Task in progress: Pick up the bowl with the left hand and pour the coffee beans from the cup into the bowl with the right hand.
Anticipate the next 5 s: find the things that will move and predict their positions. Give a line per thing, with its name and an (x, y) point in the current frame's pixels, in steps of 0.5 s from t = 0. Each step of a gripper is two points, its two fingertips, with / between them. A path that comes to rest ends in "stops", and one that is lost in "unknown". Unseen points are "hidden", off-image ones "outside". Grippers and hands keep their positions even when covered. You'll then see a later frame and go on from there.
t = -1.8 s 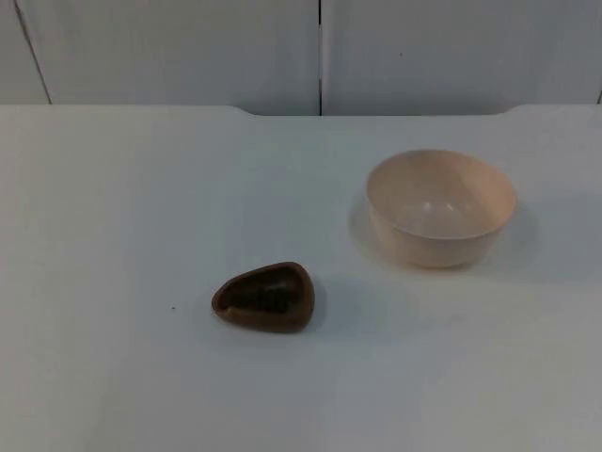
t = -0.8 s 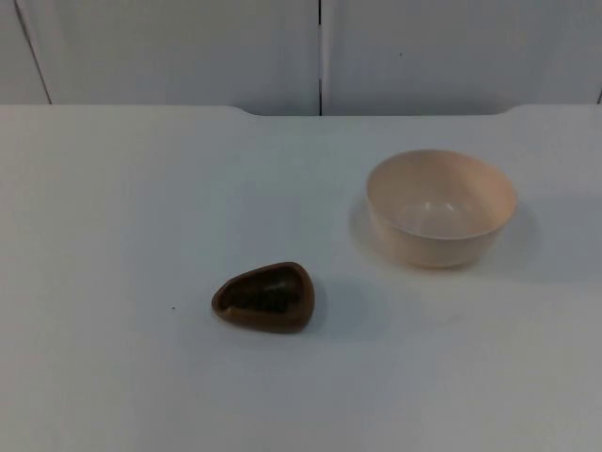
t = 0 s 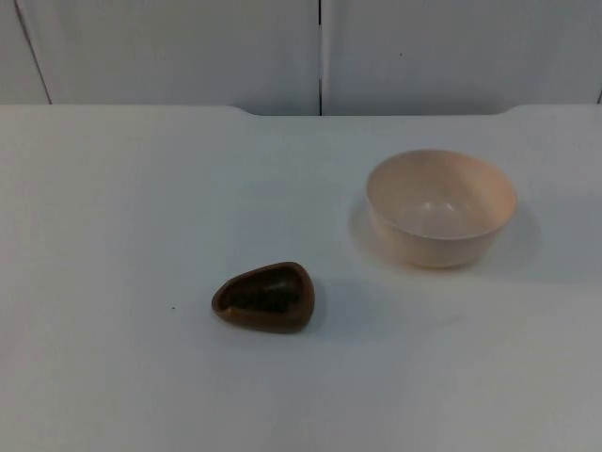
robot's left gripper: outside outside outside outside (217, 82)/(318, 72) (300, 62)/(402, 54) (331, 107)/(427, 97) (352, 140)/(444, 136) (346, 169)/(429, 169) (303, 173)/(380, 164) (311, 205)/(385, 199)

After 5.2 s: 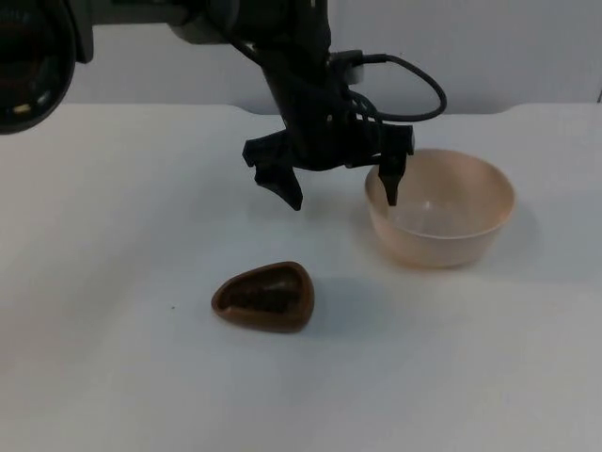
beige plastic bowl: (440, 207) (429, 207) (435, 174) (424, 140) (411, 140) (377, 185) (301, 268) (233, 346) (218, 365) (221, 359) (223, 356)
robot's left gripper: (312, 204)/(385, 199) (341, 204)/(366, 202) (364, 171)/(365, 171) (350, 134)/(351, 134) (341, 115)/(342, 115) (300, 165)/(301, 165) (206, 252)/(207, 252) (129, 332)/(131, 332) (122, 341)/(123, 341) (127, 334)/(128, 334) (127, 333)/(129, 333)

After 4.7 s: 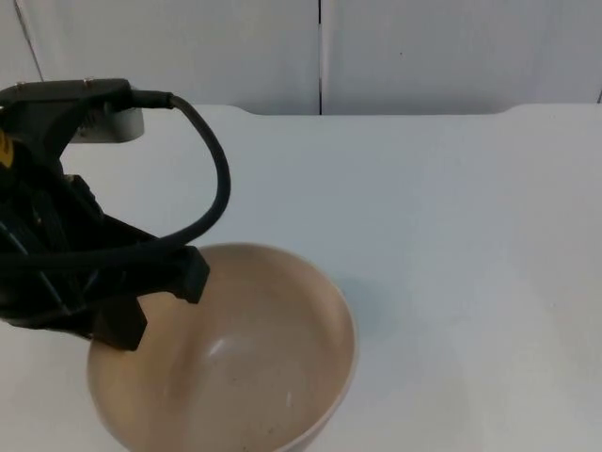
beige plastic bowl: (223, 356) (223, 356) (223, 355) (224, 354) (225, 352) (227, 348) (229, 346) stops
robot's right gripper: outside outside (485, 44)/(573, 49) (314, 127)/(407, 122) (287, 219)/(377, 213) (282, 246)/(367, 234) (279, 271)/(354, 262) (281, 290)/(352, 280) (283, 294)/(346, 285) (296, 293)/(329, 289) (306, 292)/(318, 291)

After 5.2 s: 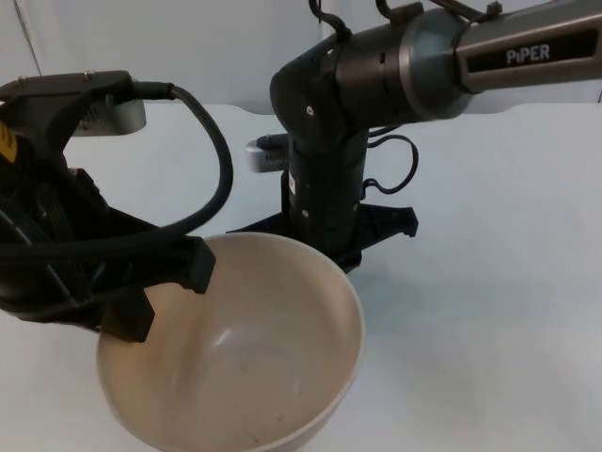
brown wooden cup: hidden (336, 219) (384, 125) (398, 47) (379, 6) (366, 82) (356, 118) (335, 92) (317, 59) (317, 45) (306, 31)
dark coffee beans: hidden (330, 224) (377, 130) (390, 49) (370, 9) (353, 93) (340, 132) (318, 111) (300, 84) (300, 79) (289, 109)
robot's right gripper: (306, 292)/(318, 290) (363, 213)/(374, 211) (410, 116)/(421, 114) outside outside (376, 51)/(388, 45) (379, 84)/(390, 75) (346, 28)/(357, 15) outside outside outside

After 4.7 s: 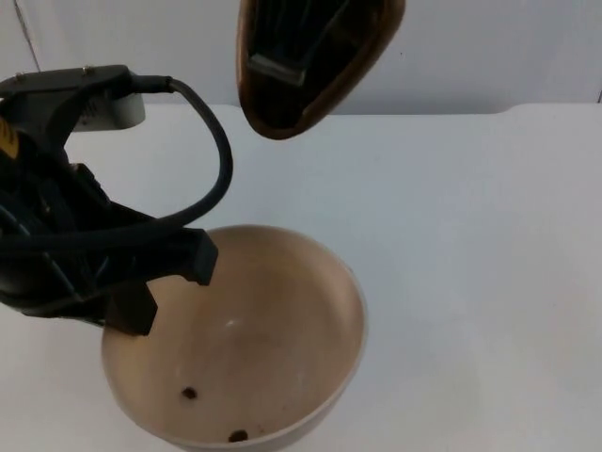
beige plastic bowl: (234, 339) (235, 339) (235, 339) (235, 339) (235, 339) (235, 339) (236, 338) (237, 338) (237, 338) (238, 332) (239, 318)
brown wooden cup: (317, 40) (299, 25) (281, 11) (266, 0) (266, 2) (276, 4) (323, 20) (340, 65) (371, 86) (392, 91) (415, 94)
dark coffee beans: (300, 77) (282, 130) (264, 183) (248, 243) (242, 329) (238, 399) (238, 407) (240, 407) (240, 407) (241, 399) (242, 381)
robot's left gripper: (139, 319)/(141, 319) (139, 319)/(141, 319) (139, 319)/(141, 319) (139, 319)/(141, 319) (139, 319)/(141, 319) (139, 319)/(141, 319) (141, 319)/(143, 319) (141, 320)/(143, 320) (141, 320)/(143, 320) (140, 318)/(141, 318) (151, 293)/(152, 293)
robot's right gripper: outside outside outside outside outside outside outside (344, 4)/outside (388, 57)/(398, 46) (424, 56)/(435, 51) (439, 49)/(450, 44)

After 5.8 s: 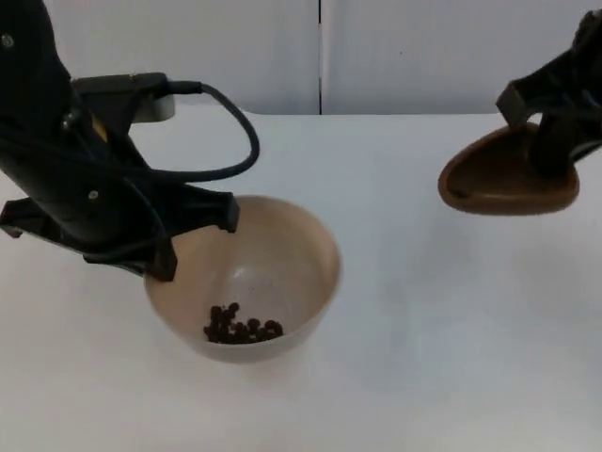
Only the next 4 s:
beige plastic bowl: (243, 279) (221, 296) (221, 299) (220, 294) stops
brown wooden cup: (511, 171) (468, 247) (450, 284) (448, 286) (447, 288) stops
dark coffee beans: (239, 329) (220, 343) (219, 345) (219, 340) stops
robot's left gripper: (173, 272)/(174, 272) (148, 291)/(150, 291) (149, 294)/(151, 294) (151, 290)/(152, 290) (149, 284)/(150, 284) (143, 283)/(157, 284) (118, 283)/(182, 284) (115, 238)/(180, 238) (78, 100)/(152, 95)
robot's right gripper: (540, 157)/(551, 154) (496, 236)/(506, 234) (478, 280)/(488, 279) (476, 283)/(486, 282) (476, 282)/(486, 281) (476, 282)/(486, 281) (448, 277)/(504, 274) (450, 238)/(507, 235) (485, 97)/(548, 95)

